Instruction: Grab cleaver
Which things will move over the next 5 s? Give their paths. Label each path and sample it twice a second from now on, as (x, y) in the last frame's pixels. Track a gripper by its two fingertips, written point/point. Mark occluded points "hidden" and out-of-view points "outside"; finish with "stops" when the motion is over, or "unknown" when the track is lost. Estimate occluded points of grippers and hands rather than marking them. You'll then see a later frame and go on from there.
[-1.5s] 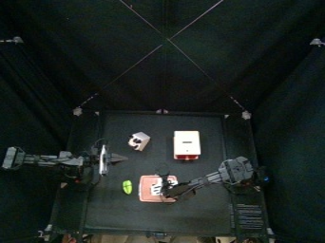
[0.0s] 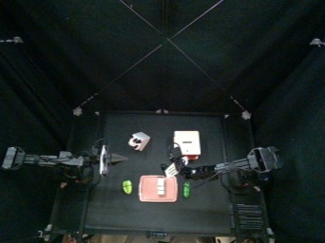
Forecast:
robot's left gripper: (124, 159)/(124, 159) (125, 158)/(125, 158) (127, 154)/(126, 163) (129, 146)/(130, 154) (128, 138)/(132, 146) (123, 133)/(128, 140) (124, 134)/(130, 141) (126, 135)/(132, 142) (127, 135)/(133, 141) stops
robot's right gripper: (160, 165)/(168, 160) (158, 160)/(165, 152) (165, 154)/(172, 146) (168, 151)/(175, 143) stops

